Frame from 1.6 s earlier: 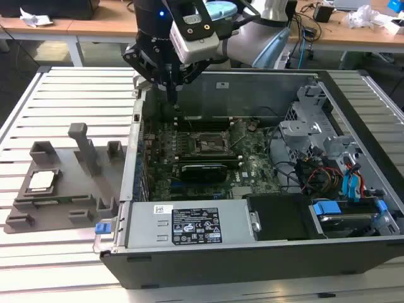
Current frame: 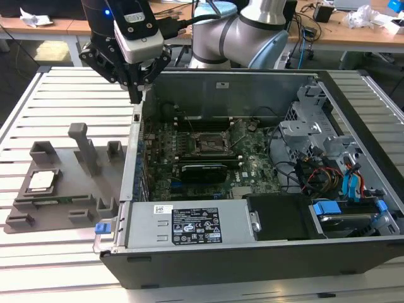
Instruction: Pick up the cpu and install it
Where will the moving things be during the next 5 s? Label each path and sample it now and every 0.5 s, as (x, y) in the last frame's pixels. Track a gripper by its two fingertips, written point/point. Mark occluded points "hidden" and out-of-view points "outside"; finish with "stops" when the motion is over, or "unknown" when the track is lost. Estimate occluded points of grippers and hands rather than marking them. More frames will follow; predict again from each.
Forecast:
gripper: (140, 103)/(139, 103) (131, 103)/(131, 103) (124, 103)/(124, 103) (119, 103)/(119, 103) (112, 104)/(112, 104) (106, 104)/(106, 104) (101, 104)/(101, 104) (96, 104)/(95, 104) (91, 104)/(91, 104) (85, 104)/(84, 104) (77, 104)/(77, 104)

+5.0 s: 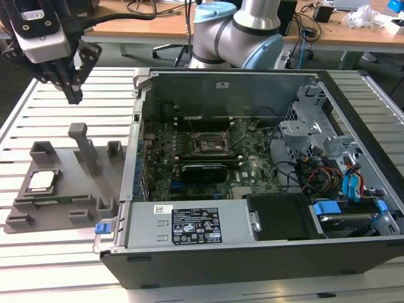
gripper: (77, 104)/(77, 104) (69, 104)/(69, 104) (64, 104)/(64, 104) (56, 104)/(56, 104) (51, 104)/(50, 104) (44, 104)/(43, 104) (37, 104)/(37, 104) (31, 104)/(31, 104) (26, 105)/(26, 105) (20, 105)/(19, 105) (13, 105)/(13, 105)

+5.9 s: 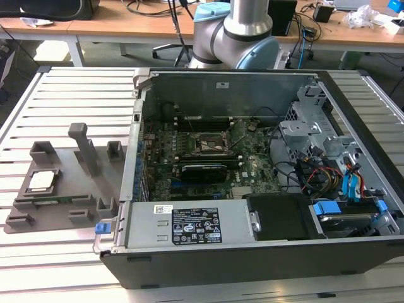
gripper: (4, 105)/(3, 105) outside outside outside outside outside outside outside outside outside outside

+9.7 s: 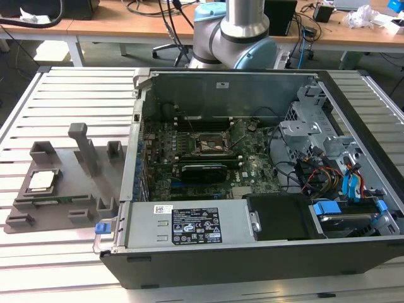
gripper: outside (1, 113)/outside (2, 115)/outside (3, 116)/outside (4, 117)/outside (5, 119)/outside (6, 119)/outside (6, 120)/outside (7, 121)/outside stops

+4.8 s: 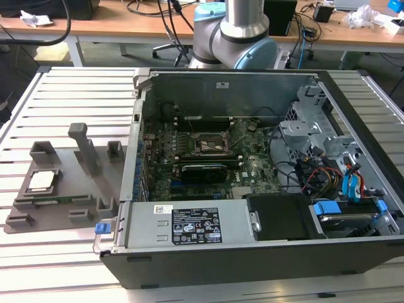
gripper: (8, 123)/outside (9, 124)/outside (10, 125)/outside (11, 126)/outside (12, 127)/outside (12, 128)/outside (13, 128)/outside (13, 129)/outside (14, 130)/outside stops

